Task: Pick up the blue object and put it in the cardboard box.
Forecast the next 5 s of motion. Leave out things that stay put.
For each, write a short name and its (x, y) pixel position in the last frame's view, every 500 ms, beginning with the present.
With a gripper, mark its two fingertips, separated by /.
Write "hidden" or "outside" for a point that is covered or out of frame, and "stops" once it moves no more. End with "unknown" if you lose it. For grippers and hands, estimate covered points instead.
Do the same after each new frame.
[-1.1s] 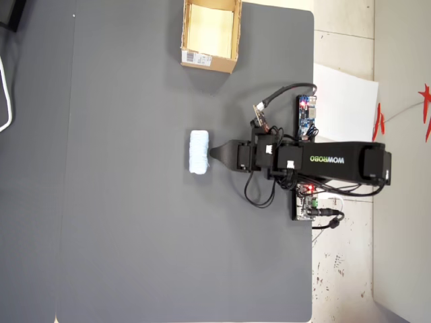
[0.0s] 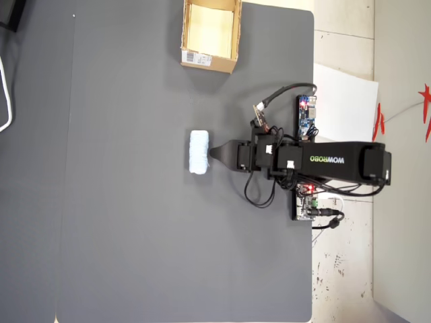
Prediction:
black robot gripper: (209, 153)/(212, 153) (209, 153)/(212, 153) (209, 153)/(212, 153) (209, 153)/(212, 153) (209, 153)/(212, 153) (209, 153)/(212, 153) (209, 153)/(212, 153) (209, 154)/(218, 155) (204, 156)/(223, 157) (196, 155)/(214, 156) (187, 153)/(206, 154)

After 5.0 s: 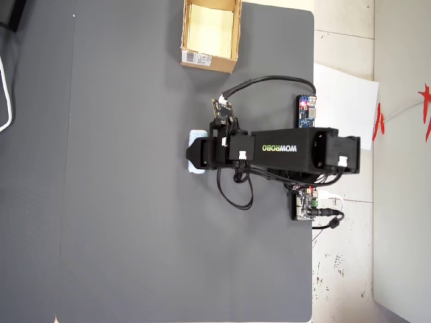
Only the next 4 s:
light blue yarn bundle: (198, 151) (202, 147) (204, 136) (206, 100) (212, 49) (209, 19) (205, 13) stops
black robot gripper: (187, 153)/(206, 154) (191, 149)/(209, 151) (195, 137)/(210, 141) (199, 96)/(209, 106) (207, 38)/(210, 56) (205, 14)/(206, 40) (192, 61)/(197, 82) (194, 119)/(200, 128) (205, 154)/(209, 155)

